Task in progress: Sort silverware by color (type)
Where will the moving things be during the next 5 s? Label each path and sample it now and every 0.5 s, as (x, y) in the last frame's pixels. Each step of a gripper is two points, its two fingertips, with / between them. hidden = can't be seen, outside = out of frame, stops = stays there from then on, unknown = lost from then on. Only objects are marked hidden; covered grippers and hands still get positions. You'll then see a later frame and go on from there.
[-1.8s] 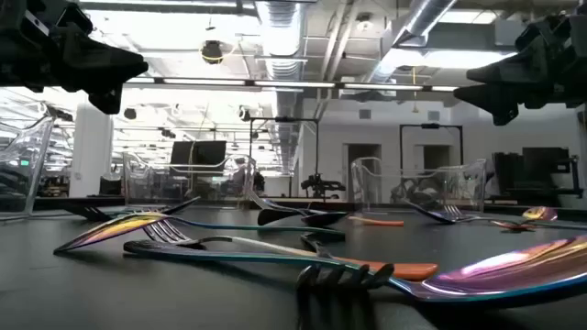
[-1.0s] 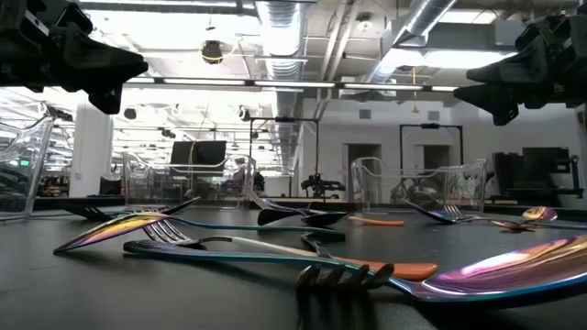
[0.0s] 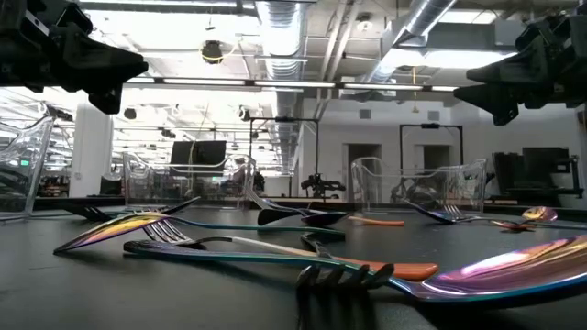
iridescent spoon: (526, 213) (526, 213) (526, 213) (526, 213) (526, 213) (526, 213) (526, 213) (529, 213) (525, 208) (517, 209) (506, 214)
left gripper: (147, 67)/(142, 59) (154, 70)/(151, 61) (156, 80)/(154, 72) (156, 80)/(155, 74) (157, 78)/(156, 73) (159, 79)/(159, 74) (163, 83)/(163, 74) (164, 89)/(166, 81) (163, 96)/(166, 89) (162, 100)/(165, 92) (161, 104)/(164, 97)
right gripper: (454, 93)/(467, 74) (454, 93)/(467, 74) (456, 68)/(465, 43) (453, 77)/(460, 50) (449, 94)/(455, 67) (473, 134)/(481, 112) (515, 189)/(526, 176) (537, 214)/(550, 212) (545, 219)/(557, 220) (538, 218)/(550, 219) (519, 204)/(547, 204)

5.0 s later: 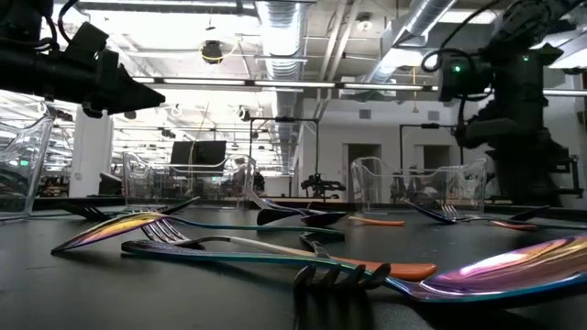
iridescent spoon: (506, 214) (506, 214) (508, 214) (463, 182) (441, 189) (429, 204) stops
iridescent spoon: (486, 218) (486, 218) (486, 218) (486, 218) (486, 218) (486, 218) (486, 218) (486, 218) (486, 218) (475, 204) (449, 168)
left gripper: (161, 104)/(164, 97) (160, 111)/(163, 105) (160, 113)/(163, 108) (160, 114)/(162, 108) stops
right gripper: (519, 204)/(547, 204) (495, 216)/(508, 217) (491, 218)/(499, 218) (440, 160)/(445, 160) (420, 142)/(425, 142) (412, 140)/(417, 141) (412, 145)/(422, 150) (429, 165)/(439, 169) (447, 184)/(456, 187) (449, 183)/(458, 185) (428, 151)/(434, 152)

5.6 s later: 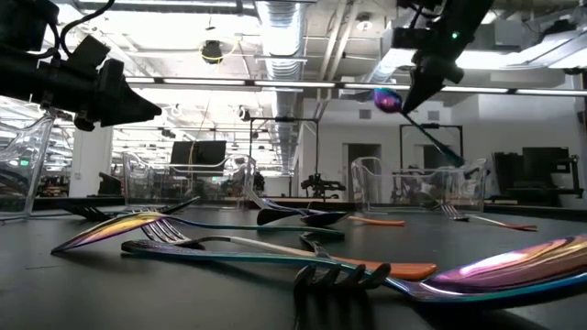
iridescent spoon: (416, 126) (407, 188) (404, 206) stops
iridescent spoon: (308, 214) (308, 214) (308, 214) (308, 214) (308, 214) (313, 214) (316, 213) (349, 211) (389, 208) (429, 205) (429, 205)
orange-handled fork: (326, 214) (326, 214) (326, 214) (326, 214) (326, 214) (326, 214) (320, 212) (317, 211) stops
left gripper: (157, 116)/(160, 110) (156, 119)/(160, 112) (156, 120)/(160, 113) (157, 120)/(161, 113) (157, 120)/(161, 113) (157, 120)/(161, 113) (157, 120)/(161, 113) (157, 120)/(162, 113) (157, 121)/(162, 113) (158, 121)/(162, 114) (148, 155)/(150, 148)
right gripper: (402, 112)/(406, 113) (411, 141)/(415, 141) (372, 135)/(377, 137) (318, 152)/(323, 157) (296, 195)/(307, 200) (306, 211)/(316, 213) (310, 219)/(318, 220) (336, 196)/(343, 198) (370, 167)/(375, 168) (403, 138)/(407, 138) (333, 118)/(341, 124)

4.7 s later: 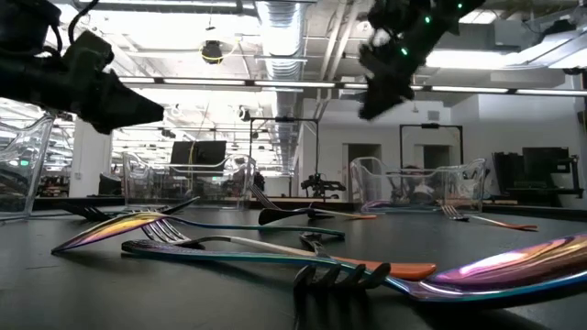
iridescent spoon: (112, 212) (112, 212) (112, 212) (112, 212) (112, 209) (112, 202) (165, 174) (206, 140) (240, 105) (290, 104) (350, 124)
dark metal fork: (62, 209) (62, 209) (62, 209) (62, 209) (63, 209) (66, 209) (123, 212) (126, 213) (112, 214) (106, 214) (106, 214)
clear plastic bin: (20, 168) (16, 166) (16, 165) (16, 165) (14, 163) (11, 159) stops
left gripper: (161, 118)/(162, 108) (139, 180)/(142, 174) (172, 174)/(176, 170) (184, 201)/(189, 196) (197, 210)/(202, 206) (209, 194)/(214, 190) (231, 136)/(237, 132) (245, 91)/(250, 86) (255, 52)/(261, 46) (255, 53)/(260, 47) (247, 81)/(253, 74)
right gripper: (359, 115)/(368, 119) (316, 121)/(324, 126) (292, 138)/(299, 145) (291, 139)/(299, 148) (295, 144)/(304, 153) (307, 155)/(316, 161) (308, 156)/(318, 162) (284, 129)/(295, 137) (255, 96)/(267, 106) (281, 96)/(291, 105) (341, 119)/(350, 123)

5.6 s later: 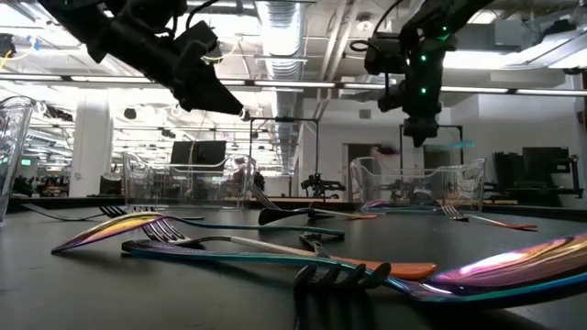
iridescent spoon: (422, 148) (413, 207) (413, 207) (413, 207) (413, 207) (413, 207) (413, 207) hidden (413, 207) stops
iridescent spoon: (390, 271) (390, 271) (390, 271) (390, 271) (388, 270) (387, 269) (350, 255) (261, 222) (361, 139) (430, 120) (420, 165)
iridescent spoon: (188, 226) (188, 226) (188, 226) (188, 226) (188, 226) (188, 226) (179, 221) (156, 207) (211, 209) (231, 220) (231, 220)
dark metal fork: (334, 265) (334, 265) (334, 265) (334, 265) (334, 265) (334, 265) (327, 264) (311, 260) stops
left gripper: (238, 115)/(243, 107) (238, 128)/(241, 118) (232, 117)/(236, 107) (200, 92)/(203, 84) (203, 98)/(206, 90) (206, 104)/(209, 97) (207, 110)/(211, 103) (206, 115)/(210, 108) (209, 119)/(213, 111) (216, 134)/(221, 127) (234, 150)/(239, 143)
right gripper: (415, 146)/(420, 146) (382, 127)/(388, 131) (352, 76)/(364, 90) (405, 123)/(417, 134) (475, 152)/(482, 172) (544, 180)/(547, 211) (547, 208)/(553, 238) (451, 234)/(471, 250) (464, 130)/(475, 138) (484, 99)/(493, 102) (462, 127)/(468, 129)

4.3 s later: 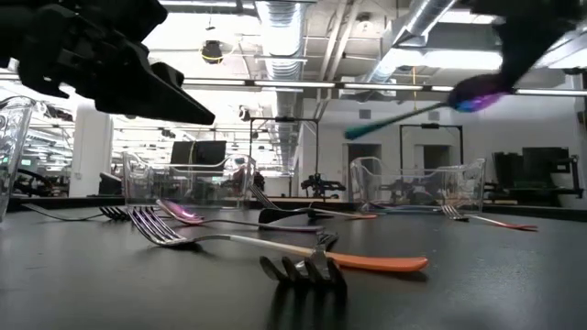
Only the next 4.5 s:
iridescent spoon: (433, 108) (425, 137) (413, 207) stops
orange-handled fork: (489, 220) (489, 220) (489, 220) (489, 220) (489, 220) (489, 220) (490, 220) (493, 221) (471, 214) (378, 171)
left gripper: (211, 124)/(215, 116) (225, 150)/(230, 142) (249, 148)/(252, 144) (268, 116)/(271, 110) (269, 110)/(271, 105) (268, 114)/(271, 108) (262, 130)/(266, 124) (252, 151)/(256, 147) (259, 138)/(262, 134) (268, 117)/(271, 112)
right gripper: (496, 86)/(506, 90) (467, 118)/(472, 120) (454, 141)/(461, 141) (501, 111)/(515, 115) outside (530, 80)/(548, 88) (478, 192)/(498, 191) (471, 220)/(485, 218) (442, 210)/(448, 209) (356, 159)/(362, 161)

